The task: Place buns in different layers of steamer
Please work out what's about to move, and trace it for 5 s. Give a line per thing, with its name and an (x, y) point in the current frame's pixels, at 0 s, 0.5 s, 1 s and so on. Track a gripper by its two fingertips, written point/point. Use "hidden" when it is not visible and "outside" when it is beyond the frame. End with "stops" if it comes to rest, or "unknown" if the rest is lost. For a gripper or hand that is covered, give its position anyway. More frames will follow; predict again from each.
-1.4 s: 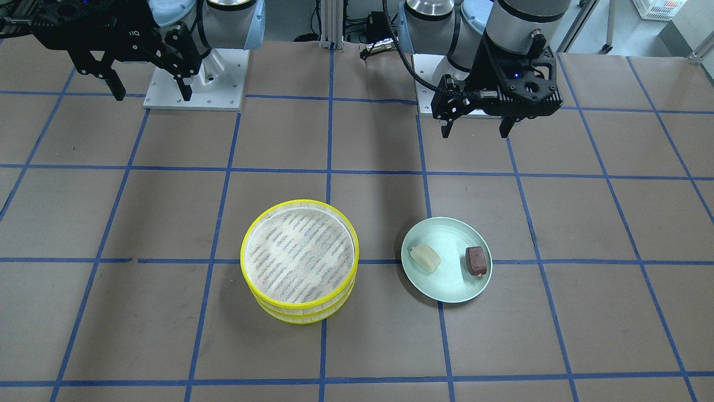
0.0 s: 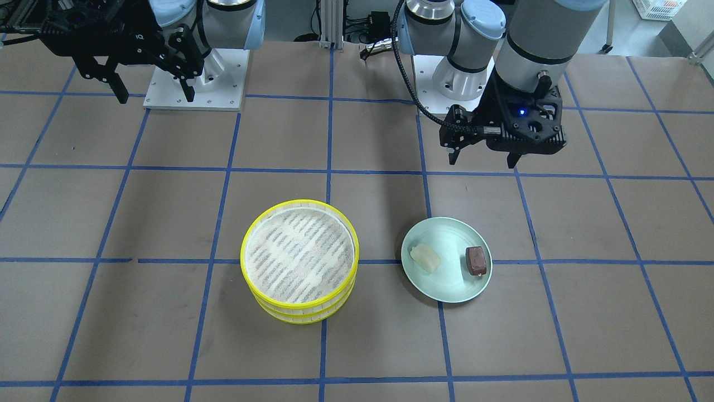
white bun: (425, 258) (425, 258) (425, 258) (425, 258) hidden (425, 258) (425, 258) (425, 258) (432, 263) (442, 270) (426, 268)
yellow-rimmed steamer layer: (300, 257) (300, 257) (300, 257) (300, 257) (300, 257) (300, 257) (300, 257) (300, 257) (299, 256) (297, 256) (254, 231)
robot's left gripper: (507, 164)/(454, 161) (506, 176)/(455, 175) (497, 214)/(450, 216) (477, 241)/(434, 243) (465, 245)/(427, 254) (450, 243)/(419, 264) (444, 244)/(416, 267) (438, 250)/(418, 264) (432, 258)/(428, 260) (444, 265)/(441, 267) (428, 259)/(425, 260)
robot's right gripper: (190, 101)/(129, 102) (191, 101)/(130, 103) (191, 102)/(130, 104) (194, 107)/(134, 108) (199, 134)/(141, 135) (254, 204)/(200, 205) (272, 239)/(224, 239) (271, 249)/(229, 249) (257, 254)/(243, 254) (236, 253)/(232, 253) (204, 227)/(200, 227)

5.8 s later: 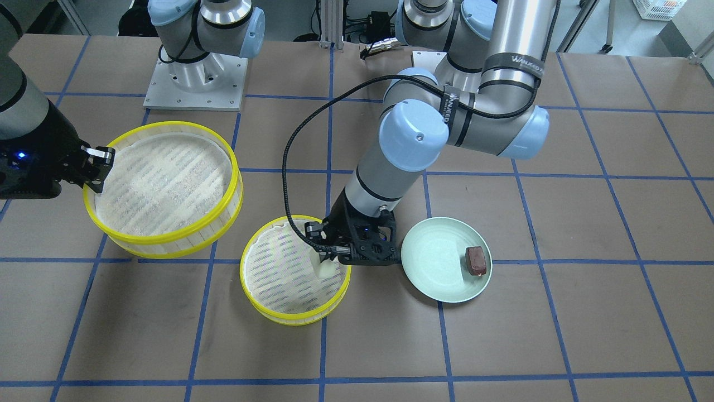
white bun: (325, 265) (304, 262) (284, 259) (284, 255) (299, 250) hidden hidden hidden hidden hidden hidden
yellow-rimmed steamer layer: (163, 189) (165, 190) (166, 190) (182, 201) (214, 219) (245, 232) (276, 246) (299, 256) stops
robot's left gripper: (332, 260)/(329, 260) (293, 250)/(283, 250) (311, 244)/(272, 244) (356, 249)/(312, 250) (450, 246)/(403, 247) (507, 237)/(460, 241) (520, 225)/(478, 227) (511, 221)/(471, 223) (500, 225)/(462, 232) (496, 232)/(460, 242) (496, 254)/(460, 264)
robot's right gripper: (99, 188)/(94, 188) (105, 186)/(100, 186) (105, 185)/(100, 185) (109, 192)/(103, 192) (166, 229)/(161, 228) (229, 257)/(225, 257) (243, 258)/(238, 258) stops

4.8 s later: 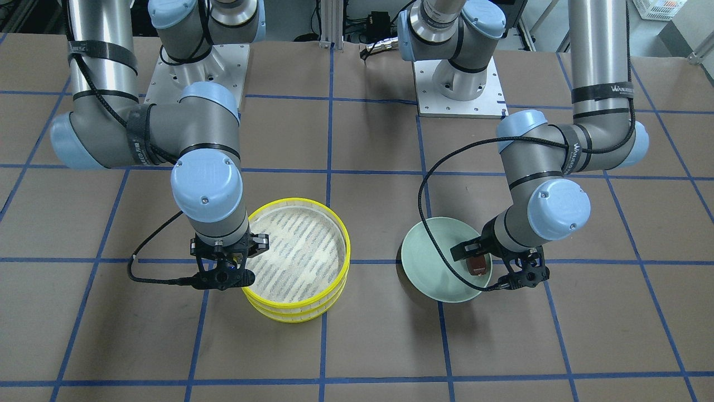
brown bun: (476, 261) (476, 261) (476, 261) (476, 261) (476, 262) (474, 263) (471, 260) (450, 253) (375, 244) (323, 240) (290, 241)
robot's left gripper: (496, 245)/(460, 255) (492, 256)/(456, 265) (486, 258)/(447, 260) (495, 260)/(455, 257) (489, 255)/(456, 252) (476, 254)/(468, 253) (479, 248)/(475, 248) (417, 231)/(413, 231) (346, 230)/(342, 230) (326, 237)/(318, 236) (338, 234)/(298, 233)
robot's right gripper: (239, 259)/(235, 259) (246, 257)/(242, 257) (263, 255)/(240, 256) (267, 242)/(218, 244) (244, 165)/(189, 166) (238, 119)/(182, 118) stops

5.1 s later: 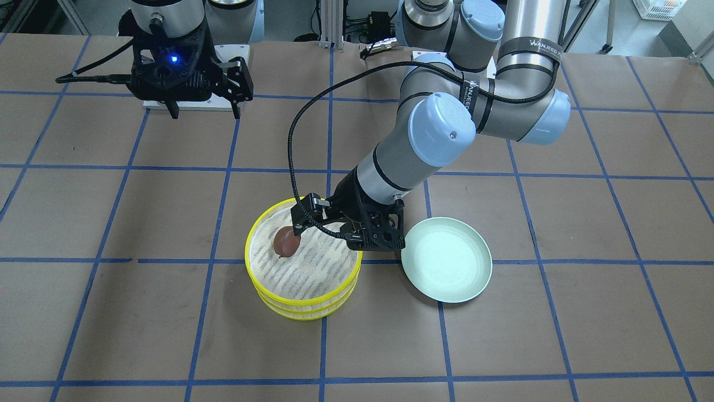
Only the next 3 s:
robot's left gripper: (340, 235)/(299, 233) (405, 243)/(360, 242) (499, 224)/(450, 226) (538, 195)/(487, 199) (544, 153)/(491, 157) stops
robot's right gripper: (236, 117)/(180, 116) (239, 117)/(182, 117) (237, 122)/(180, 122) (222, 138)/(160, 137) (215, 139)/(154, 138) stops

